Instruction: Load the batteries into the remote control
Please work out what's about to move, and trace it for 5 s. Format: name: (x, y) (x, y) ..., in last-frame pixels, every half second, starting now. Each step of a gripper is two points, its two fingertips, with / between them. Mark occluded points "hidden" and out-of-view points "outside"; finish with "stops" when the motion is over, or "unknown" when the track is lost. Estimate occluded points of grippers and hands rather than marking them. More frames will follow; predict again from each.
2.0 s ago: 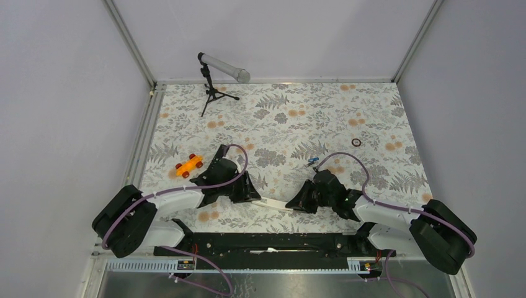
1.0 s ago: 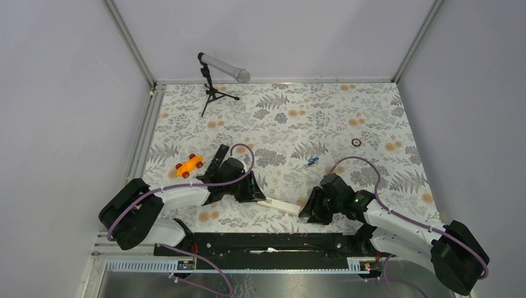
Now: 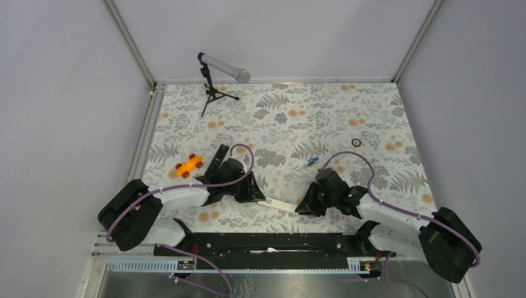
robot's right gripper: (296, 210)/(299, 212) (294, 208)/(297, 209) (292, 208)/(296, 209) (290, 208)/(295, 209) (289, 211)/(297, 212) (281, 220)/(292, 223) (282, 204)/(298, 210) (291, 202)/(299, 205) stops

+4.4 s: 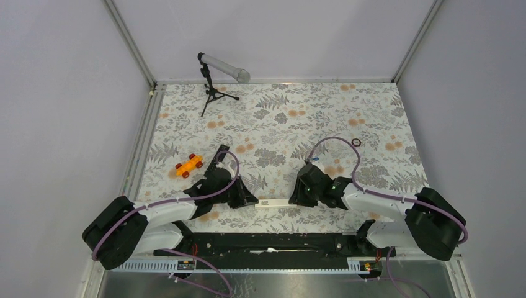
white remote control: (276, 203) (276, 203) (276, 203) (276, 203) (277, 203) (278, 203) (278, 204) (277, 206) (277, 207) (277, 207) (270, 194)
robot's left gripper: (256, 203)/(257, 202) (256, 203)/(258, 202) (256, 203)/(258, 202) (256, 202)/(257, 201) (256, 202)/(257, 202) (257, 202)/(258, 202) (257, 203)/(258, 202) (259, 203)/(260, 202) (247, 190)/(259, 183) (205, 163)/(225, 151) (191, 163)/(211, 150)
robot's right gripper: (291, 203)/(296, 204) (290, 203)/(296, 204) (291, 203)/(297, 204) (284, 200)/(298, 202) (285, 199)/(303, 200) (287, 199)/(299, 199) (287, 199)/(298, 200) (290, 196)/(299, 198) (285, 192)/(306, 191) (275, 215)/(285, 197) (275, 207)/(278, 201)

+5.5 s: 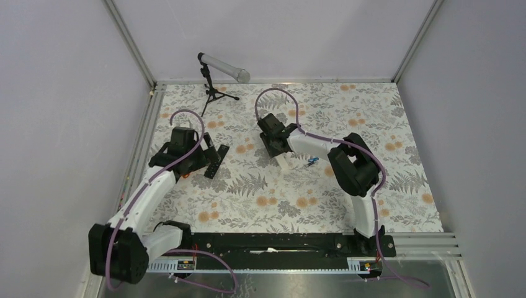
black remote control: (217, 161) (217, 161) (220, 164) (225, 169) (239, 175) (251, 172) (251, 170) (250, 168) (256, 170) (250, 179) (247, 184)
robot's left gripper: (197, 166)/(218, 156) (204, 157)/(225, 151) (215, 157)/(230, 156) (223, 164)/(231, 163) (241, 173)/(248, 169) (248, 166)/(254, 161) (248, 168)/(260, 159) (251, 169)/(258, 164) (263, 174)/(268, 173) (260, 184)/(260, 185) (257, 192)/(255, 194)
robot's right gripper: (274, 153)/(280, 150) (271, 146)/(286, 142) (266, 145)/(283, 144) (275, 154)/(292, 155) (251, 184)/(263, 181) (246, 185)/(253, 185) (246, 182)/(249, 181) (241, 179)/(254, 178) (264, 157)/(275, 147) (262, 167)/(262, 145) (260, 178)/(250, 160)

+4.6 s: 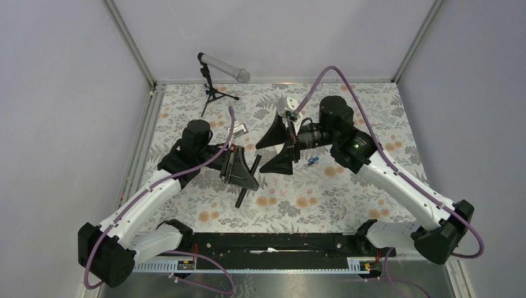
black remote control: (248, 181) (246, 185) (244, 189) (242, 184) (239, 173) (240, 158) (245, 144) (246, 143) (247, 148) (248, 154) (248, 154)
black battery cover: hidden hidden hidden hidden hidden (249, 147) (258, 136) (260, 136) (261, 142) (261, 150) (262, 150)
robot's left gripper: (259, 186)/(258, 187) (256, 194)/(254, 195) (256, 195)/(253, 196) (254, 197)/(251, 199) (256, 180)/(253, 184) (246, 160)/(249, 161) (246, 153)/(246, 151) (246, 152)/(246, 150) (247, 155)/(247, 155) (247, 161)/(247, 161) (246, 162)/(247, 162)
robot's right gripper: (259, 170)/(256, 147) (258, 177)/(250, 162) (256, 180)/(246, 167) (254, 178)/(249, 172) (246, 171)/(244, 168) (253, 143)/(255, 142) (261, 133)/(262, 134) (265, 133)/(265, 133) (261, 144)/(265, 144) (253, 154)/(254, 152) (256, 155)/(256, 155)

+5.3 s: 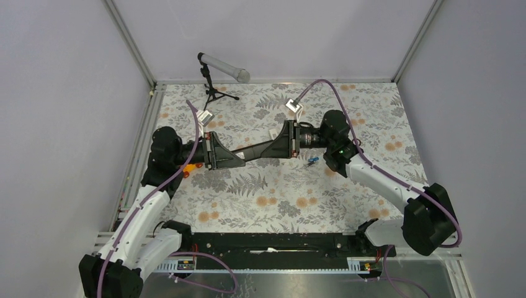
black remote control: (248, 152) (247, 157) (245, 161) (245, 161) (245, 161) (244, 161) (243, 161) (238, 161) (231, 167) (250, 179) (254, 186)
black battery cover: (263, 149) (261, 153) (260, 158) (260, 158) (260, 159) (259, 159) (259, 159) (264, 161) (279, 185) (280, 187) hidden
robot's left gripper: (246, 162)/(245, 162) (244, 166)/(244, 166) (244, 168)/(244, 168) (245, 169)/(246, 169) (245, 168)/(246, 168) (243, 169)/(244, 168) (240, 168)/(242, 167) (233, 169)/(235, 168) (230, 172)/(233, 172) (239, 176)/(241, 176) (251, 191)/(252, 193)
robot's right gripper: (261, 154)/(261, 153) (263, 156)/(263, 152) (253, 158)/(255, 155) (262, 158)/(265, 157) (263, 156)/(267, 156) (266, 156)/(268, 156) (266, 157)/(267, 157) (268, 156)/(270, 157) (283, 182)/(286, 182) (275, 170)/(289, 170) (267, 197)/(266, 187)

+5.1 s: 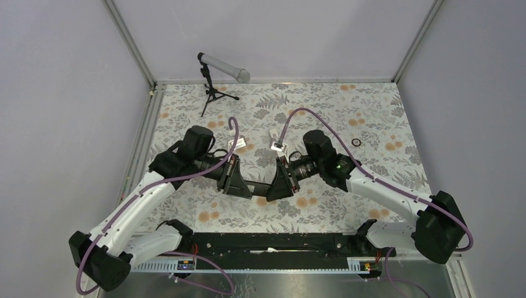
black remote control: (253, 188) (251, 172) (247, 143) (246, 141) (242, 146) (239, 146) (238, 145) (237, 145) (234, 144) (230, 142) (225, 138)
robot's left gripper: (252, 194)/(252, 195) (248, 175)/(253, 191) (250, 142)/(256, 146) (250, 134)/(251, 134) (241, 140)/(243, 141) (244, 144)/(245, 145) (241, 141)/(242, 142) (240, 141)/(241, 142) (236, 139)/(237, 140) (233, 138)/(234, 139) (227, 134)/(229, 135)
robot's right gripper: (266, 199)/(266, 197) (259, 187)/(259, 185) (252, 158)/(252, 157) (249, 156)/(249, 154) (283, 137)/(296, 138) (311, 162)/(320, 165) (307, 157)/(321, 161) (309, 159)/(317, 162) (304, 152)/(316, 154) (295, 168)/(302, 158) (302, 170)/(305, 159)

